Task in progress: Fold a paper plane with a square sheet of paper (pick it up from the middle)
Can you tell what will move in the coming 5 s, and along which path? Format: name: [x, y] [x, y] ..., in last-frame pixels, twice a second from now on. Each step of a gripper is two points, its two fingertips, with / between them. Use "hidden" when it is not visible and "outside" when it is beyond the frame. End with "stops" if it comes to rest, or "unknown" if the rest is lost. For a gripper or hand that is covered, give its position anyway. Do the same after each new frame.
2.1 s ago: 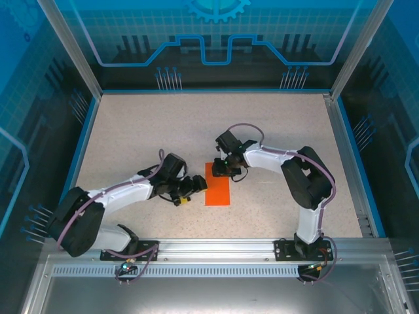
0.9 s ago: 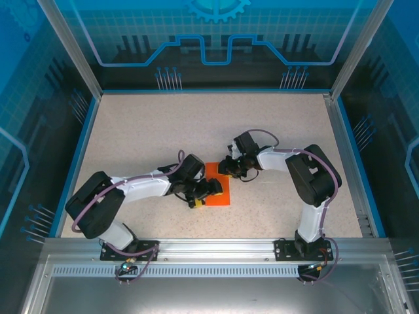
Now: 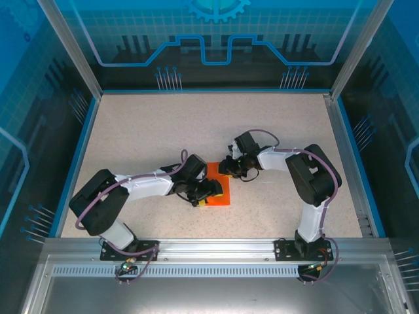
robot's left gripper: [208, 202]/[221, 195] [210, 192]/[221, 187] [213, 194]/[221, 191] [219, 190]/[225, 188] [218, 189]/[225, 186] [220, 188]/[224, 187] [221, 187]/[223, 187] [220, 188]/[223, 187] [220, 189]/[222, 188] stops
robot's right gripper: [219, 173]/[224, 175] [219, 173]/[223, 175] [219, 173]/[224, 175] [219, 173]/[224, 174] [228, 176]/[235, 178] [229, 183]/[235, 185] [225, 187]/[227, 188] stops

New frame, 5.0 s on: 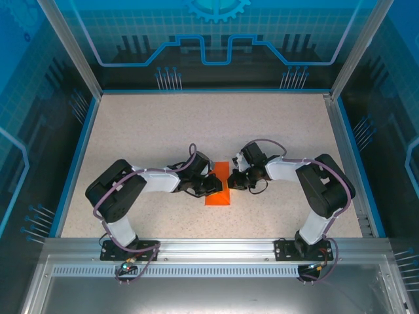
robot's right gripper: [228, 187]/[228, 187] [228, 187]/[229, 187] [228, 183]/[231, 184] [223, 193]/[225, 193] [226, 202]/[228, 202] stops

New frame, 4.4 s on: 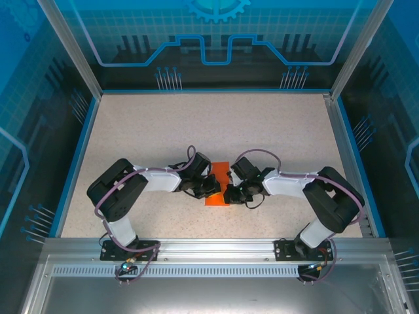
robot's left gripper: [218, 192]/[219, 192] [216, 191]/[217, 190] [209, 184]/[210, 183] [200, 175]/[202, 175] [214, 180]/[215, 180] [215, 189]/[216, 189] [212, 188]/[213, 187] stops
robot's right gripper: [226, 201]/[227, 201] [226, 202]/[227, 202] [227, 203]/[228, 203] [227, 203]/[227, 203] [227, 203]/[228, 203] [227, 204]/[228, 204] [226, 202]/[227, 202] [219, 196]/[220, 196] [218, 194]/[219, 194] [216, 192]/[217, 192] [218, 195]/[219, 195]

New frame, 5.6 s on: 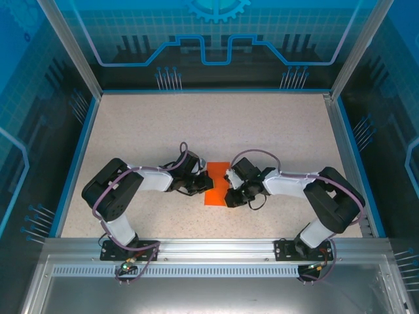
orange paper sheet: [217, 184] [217, 184] [217, 184] [218, 184] [218, 184] [218, 183] [217, 181] [195, 158] [177, 156] [185, 162] [194, 170]
robot's left gripper: [212, 188]/[212, 187] [210, 183]/[216, 181] [205, 174]/[213, 171] [205, 185]/[213, 180] [211, 189]/[218, 184] [216, 187]/[222, 184] [217, 185]/[217, 185] [199, 160]/[200, 160] [185, 163]/[186, 163] [193, 172]/[195, 173] [194, 177]/[205, 182]
robot's right gripper: [228, 205]/[228, 204] [231, 186]/[238, 186] [226, 186]/[231, 186] [226, 185]/[227, 185] [230, 186]/[231, 187] [229, 186]/[231, 187] [235, 174]/[250, 177] [246, 165]/[266, 171] [249, 168]/[270, 175] [259, 169]/[280, 178] [260, 169]/[281, 177]

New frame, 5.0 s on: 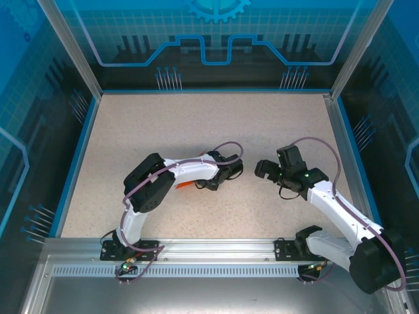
orange paper sheet: [194, 170] [199, 178] [199, 179] [200, 179] [206, 180] [213, 181] [220, 182] [220, 183] [217, 184] stops
robot's left gripper: [194, 177]/[205, 182] [193, 167]/[216, 168] [157, 177]/[178, 167] [145, 184]/[164, 171] [147, 185]/[166, 172] [161, 184]/[179, 173] [204, 175]/[212, 172] [217, 177]/[222, 175] [210, 179]/[216, 177] [205, 182]/[210, 179] [205, 182]/[210, 179]
robot's right gripper: [260, 169]/[281, 177] [249, 167]/[269, 172] [196, 170]/[207, 170] [176, 181]/[186, 180] [185, 189]/[195, 187] [208, 195]/[218, 192] [235, 184]/[248, 187] [237, 184]/[251, 189] [233, 189]/[247, 194] [222, 198]/[233, 202] [218, 199]/[228, 203]

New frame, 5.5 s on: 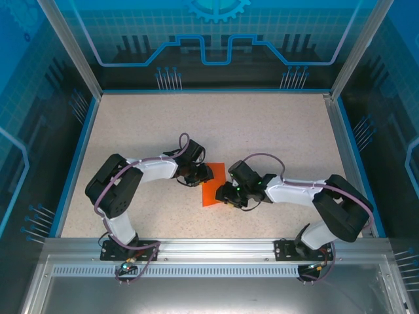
robot's right gripper: [217, 198]/[225, 202] [214, 196]/[221, 200] [215, 198]/[221, 201] [224, 198]/[224, 198] [224, 197]/[224, 197] [219, 193]/[219, 193] [214, 191]/[214, 191] stops

